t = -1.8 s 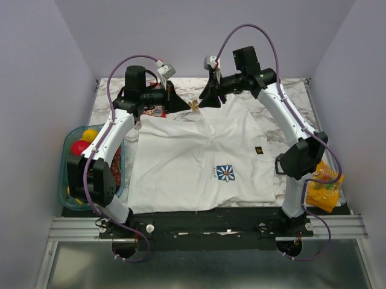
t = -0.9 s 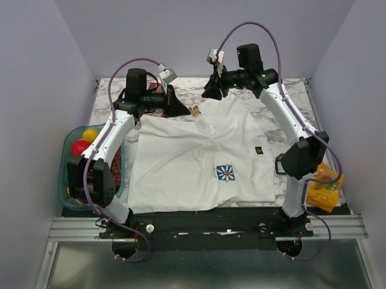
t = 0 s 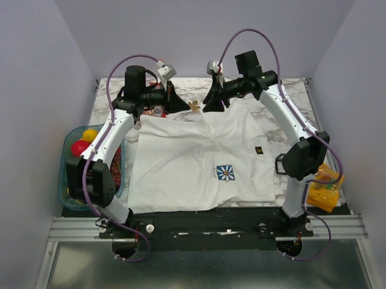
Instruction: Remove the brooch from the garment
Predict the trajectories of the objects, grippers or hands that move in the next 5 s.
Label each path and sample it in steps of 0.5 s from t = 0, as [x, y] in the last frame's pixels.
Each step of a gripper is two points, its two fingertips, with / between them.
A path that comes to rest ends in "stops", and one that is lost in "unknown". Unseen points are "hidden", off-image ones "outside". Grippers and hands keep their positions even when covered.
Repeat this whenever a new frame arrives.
gold leaf-shaped brooch: [194, 106] [196, 108] [197, 108] [198, 109] [198, 108] [199, 106] [201, 107] [201, 107] [200, 107] [199, 107] [202, 113]
robot's left gripper: [190, 107]/[190, 107] [193, 109]/[193, 109] [194, 109]/[194, 109] [194, 110]/[194, 110] [194, 109]/[194, 109] [194, 105]/[194, 105] [197, 107]/[197, 107] [198, 108]/[198, 108] [198, 108]/[198, 108] [197, 107]/[197, 107] [198, 112]/[198, 112]
robot's right gripper: [202, 111]/[202, 104] [202, 110]/[202, 103] [201, 109]/[201, 102] [202, 101]/[203, 94] [204, 108]/[205, 101] [205, 111]/[205, 104] [203, 111]/[203, 104] [202, 109]/[203, 102] [202, 108]/[203, 101] [201, 106]/[204, 100] [202, 112]/[203, 99]

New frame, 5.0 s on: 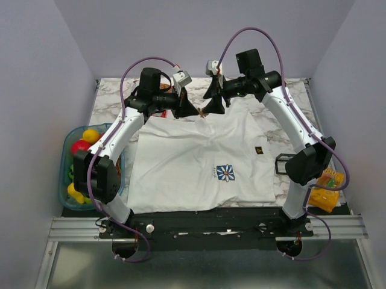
gold leaf-shaped brooch: [202, 113] [203, 113] [203, 113] [203, 113] [203, 115] [243, 137] [277, 164] hidden hidden hidden hidden
robot's left gripper: [198, 112]/[198, 112] [199, 112]/[199, 112] [199, 112]/[199, 112] [199, 113]/[199, 113] [198, 111]/[199, 113] [191, 122]/[195, 127] [186, 139]/[190, 142] stops
robot's right gripper: [202, 112]/[203, 99] [203, 110]/[203, 105] [203, 110]/[203, 107] [203, 110]/[203, 108] [204, 110]/[204, 110] [238, 127]/[238, 127] [276, 164]/[276, 164] [284, 161]/[284, 161] [284, 158]/[284, 158] [285, 159]/[285, 159] [285, 166]/[285, 163]

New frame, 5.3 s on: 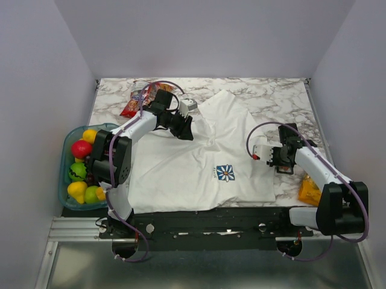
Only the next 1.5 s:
robot's left gripper: [190, 135]/[193, 139] [189, 129]/[196, 137] [182, 96]/[194, 104] [139, 73]/[157, 75]
robot's right gripper: [285, 164]/[285, 160] [264, 140]/[268, 129] [252, 91]/[268, 83] [266, 71]/[286, 71]

